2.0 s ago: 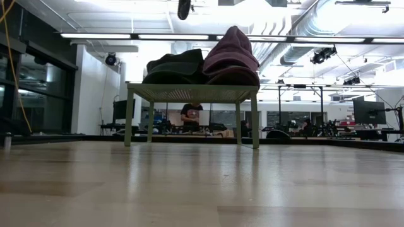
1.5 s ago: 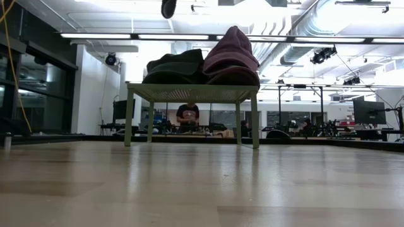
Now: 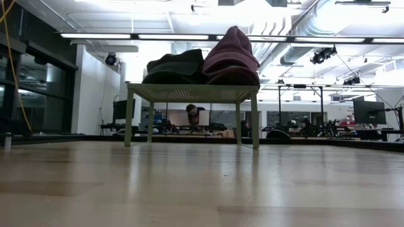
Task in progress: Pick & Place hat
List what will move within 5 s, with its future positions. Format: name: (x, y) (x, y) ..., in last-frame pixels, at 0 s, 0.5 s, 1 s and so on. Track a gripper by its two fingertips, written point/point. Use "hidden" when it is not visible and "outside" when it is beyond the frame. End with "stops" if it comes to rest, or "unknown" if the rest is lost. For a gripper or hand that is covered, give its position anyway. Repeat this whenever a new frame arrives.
dark baseball cap: hidden hidden hidden hidden hidden hidden hidden (138, 0) (175, 2) (197, 3) (190, 3)

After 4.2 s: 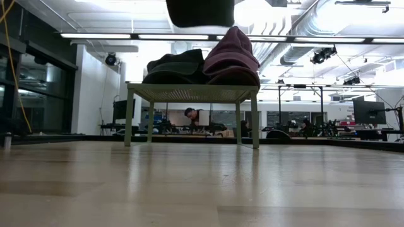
dark baseball cap: (200, 4) (194, 2) (187, 6) (180, 13) (174, 19) (179, 32) (179, 44) (179, 46) (179, 46) stops
robot's left gripper: outside outside outside outside outside (185, 6)/(185, 6) (176, 27)/(176, 27) (176, 41)/(176, 41) (175, 43)/(176, 43) (175, 42)/(178, 39) (172, 38)/(181, 30)
robot's right gripper: outside outside outside outside/(316, 5) outside/(311, 12) (316, 3)/(309, 16) (313, 9)/(307, 22) stops

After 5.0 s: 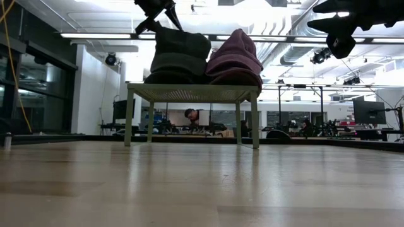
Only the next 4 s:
robot's left gripper: (172, 38)/(181, 30) (168, 34)/(177, 25) (160, 5)/outside (149, 0)/outside (114, 22)/(112, 3) (106, 36)/(102, 20) (107, 57)/(105, 45) (107, 71)/(106, 58) (105, 75)/(105, 62)
robot's right gripper: (312, 11)/(307, 23) (312, 13)/(307, 25) (312, 15)/(307, 27) (304, 22)/(302, 33) (303, 11)/(299, 24) (308, 28)/(304, 39) (307, 47)/(304, 57) (304, 53)/(303, 62) (305, 53)/(303, 62)

